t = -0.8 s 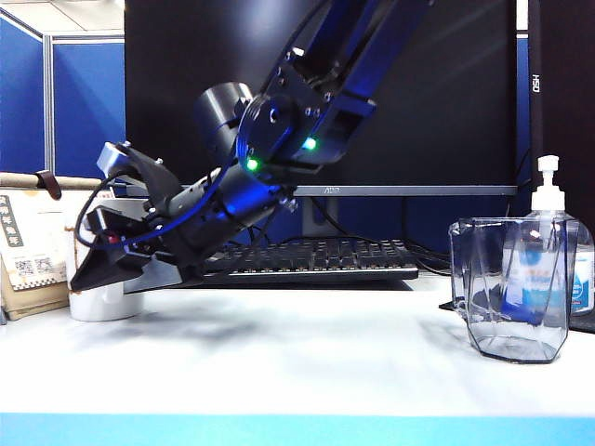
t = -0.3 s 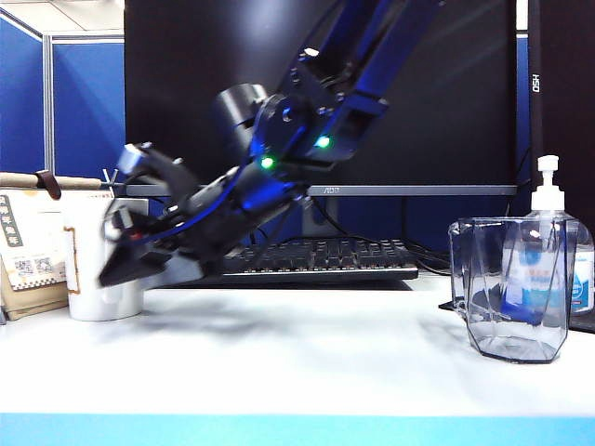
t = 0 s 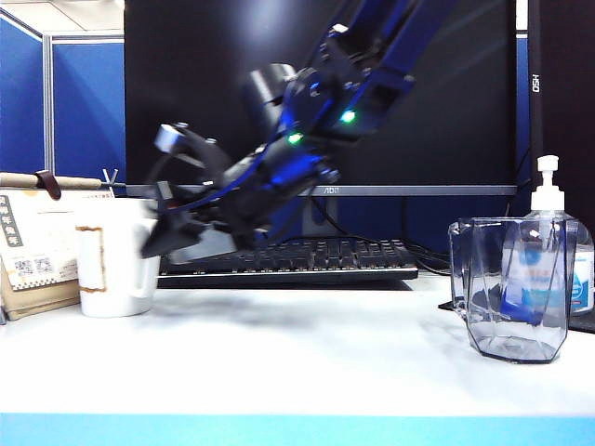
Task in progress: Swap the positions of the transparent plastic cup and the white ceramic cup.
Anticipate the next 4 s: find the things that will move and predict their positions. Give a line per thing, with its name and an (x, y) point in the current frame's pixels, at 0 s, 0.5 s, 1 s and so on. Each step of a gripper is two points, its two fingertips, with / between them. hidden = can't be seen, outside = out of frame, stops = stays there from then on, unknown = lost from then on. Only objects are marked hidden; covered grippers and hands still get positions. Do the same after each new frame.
robot's left gripper: outside outside outside outside outside outside (17, 140)/(17, 140) (17, 195)/(17, 195) (17, 196)/(17, 196)
robot's right gripper: (135, 252)/(168, 258) (154, 268)/(187, 273) (204, 208)/(222, 213) outside outside outside (556, 163)/(556, 163) (553, 193)/(553, 193) (547, 192)/(547, 192)

